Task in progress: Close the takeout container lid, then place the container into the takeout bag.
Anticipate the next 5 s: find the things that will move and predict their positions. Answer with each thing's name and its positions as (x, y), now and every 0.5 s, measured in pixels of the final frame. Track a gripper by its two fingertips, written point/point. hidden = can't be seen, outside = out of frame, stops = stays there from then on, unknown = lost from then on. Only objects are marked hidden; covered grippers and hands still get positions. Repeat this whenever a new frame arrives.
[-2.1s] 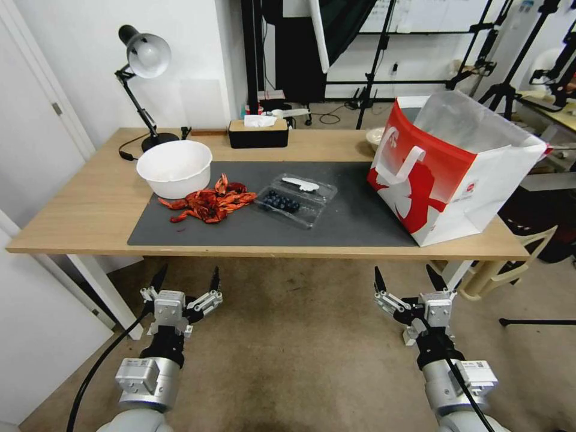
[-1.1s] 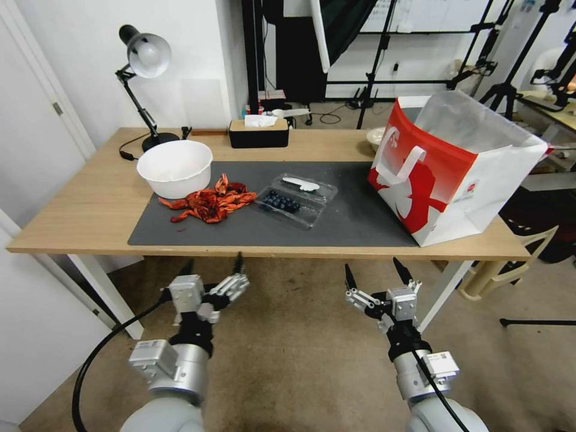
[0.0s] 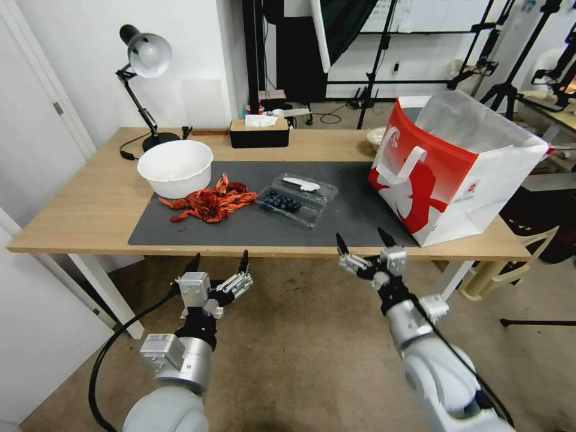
clear plastic takeout container: (296, 200) (296, 200) (296, 200) (296, 200) (296, 200) (296, 200) (295, 200) (291, 204) (287, 208) (285, 212) (283, 212)
robot's left gripper: (201, 255)/(246, 251) (196, 258)/(240, 254) (189, 261)/(234, 256) (187, 261)/(232, 256) (185, 261)/(230, 255) (183, 261)/(229, 255) (184, 263)/(229, 257) stops
robot's right gripper: (378, 229)/(338, 235) (346, 209)/(316, 209) (336, 205)/(307, 202) (328, 206)/(301, 200) (326, 207)/(299, 200) (321, 209)/(295, 202) (316, 209)/(290, 204) (305, 217)/(279, 214) (297, 226)/(270, 223) (285, 232)/(257, 231) (274, 234)/(245, 234)

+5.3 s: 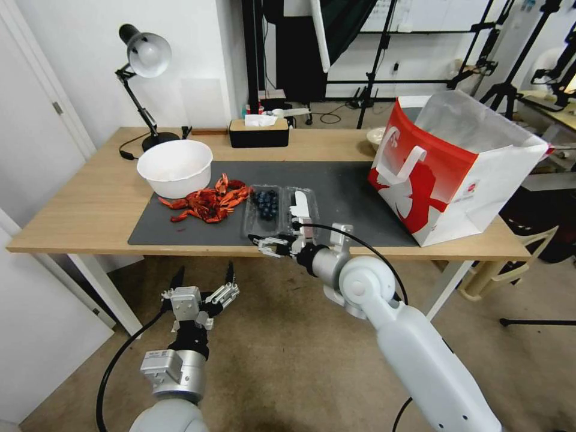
robot's left gripper: (185, 267)/(231, 262) (184, 267)/(230, 262) (190, 266)/(235, 263) (202, 267)/(246, 268) (204, 270)/(247, 271) (202, 271)/(245, 272) (196, 270)/(240, 271) stops
robot's right gripper: (279, 236)/(249, 236) (307, 235)/(277, 236) (374, 226)/(331, 234) (393, 274)/(347, 279) (390, 278)/(345, 283) (347, 262)/(310, 260) (298, 250)/(276, 229) (283, 243)/(267, 216) (285, 241)/(271, 213) (289, 239)/(276, 210) (293, 237)/(282, 207)

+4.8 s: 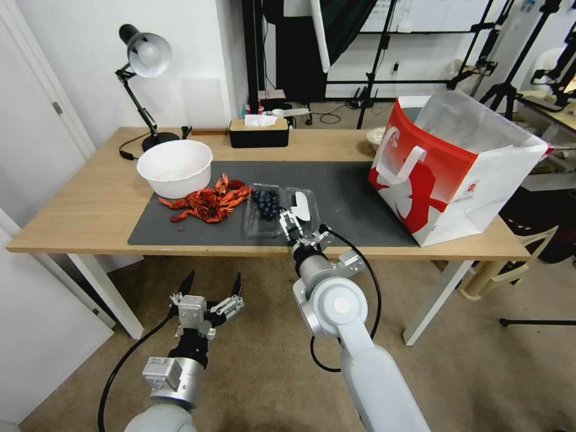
clear plastic takeout container: (282, 212) (282, 212) (283, 210) (285, 207) (287, 204) (284, 201) (271, 201) stops
robot's right gripper: (291, 239)/(280, 208) (295, 237)/(284, 207) (296, 236)/(285, 205) (297, 230)/(286, 199) (311, 209)/(291, 185) (305, 187)/(276, 178) (282, 185)/(256, 180) (262, 197)/(237, 192) (263, 204)/(244, 188) (264, 196)/(250, 193) (259, 199)/(259, 199)

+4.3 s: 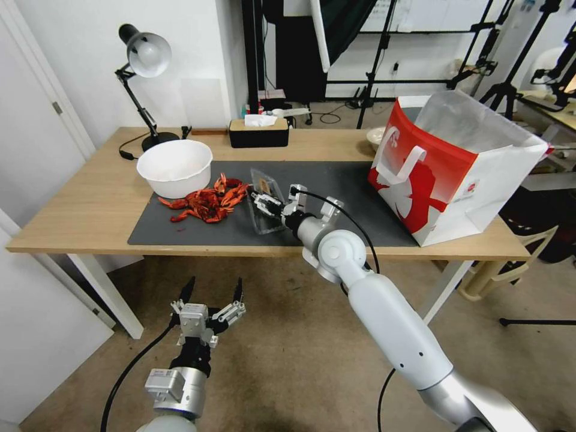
robot's left gripper: (196, 278)/(240, 278) (196, 279)/(241, 280) (196, 274)/(239, 272) (199, 246)/(231, 232) (219, 224)/(241, 204) (232, 194)/(251, 173) (244, 199)/(264, 179) (252, 204)/(275, 187) (245, 204)/(269, 190) (251, 209)/(276, 195) (256, 210)/(274, 200)
robot's right gripper: (268, 198)/(249, 191) (260, 198)/(254, 197) (261, 200)/(261, 200) (264, 204)/(264, 204) (263, 205)/(263, 205) (266, 208)/(265, 208) (267, 209)/(266, 209) stops

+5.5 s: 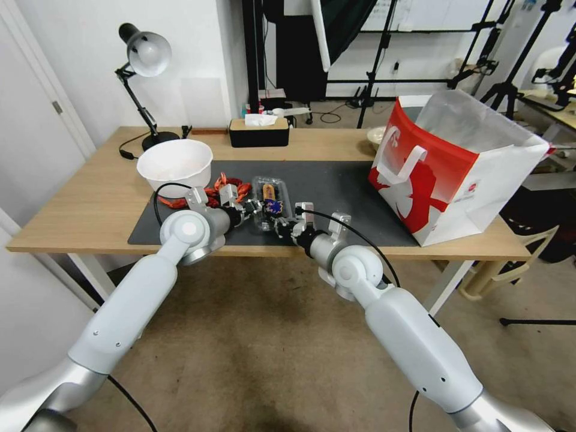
clear plastic takeout container: (272, 204) (273, 203) (270, 197) (276, 167) (306, 109) (378, 60) (452, 44) hidden hidden hidden hidden
robot's left gripper: (263, 206)/(267, 203) (265, 202)/(265, 202) (267, 196)/(267, 196) (260, 171)/(260, 171) (301, 101)/(301, 101) (372, 59)/(372, 59) (451, 28)/(451, 28) (481, 75)/(483, 77) (456, 69)/(485, 85) (348, 89)/(389, 102) (286, 133)/(325, 144)
robot's right gripper: (268, 214)/(268, 214) (277, 209)/(276, 209) (315, 207)/(304, 210) (339, 243)/(306, 252) (353, 263)/(313, 272) (352, 274)/(312, 282) stops

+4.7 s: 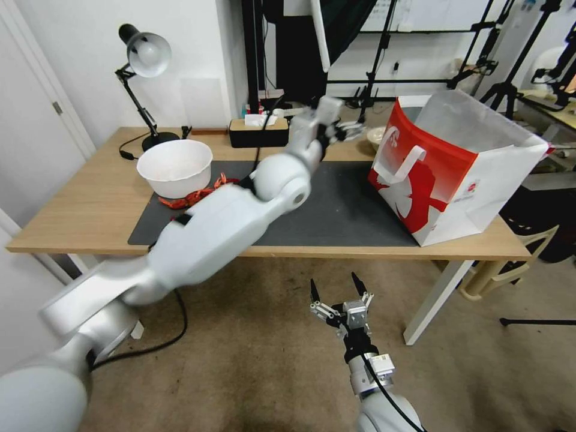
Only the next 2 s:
robot's left gripper: (321, 104)/(362, 116) (266, 150)/(304, 161) (191, 222)/(234, 227) (181, 260)/(225, 257) (185, 262)/(228, 258)
robot's right gripper: (351, 274)/(312, 281) (356, 270)/(316, 278) (371, 263)/(329, 269) (388, 260)/(345, 262) (389, 261)/(346, 262)

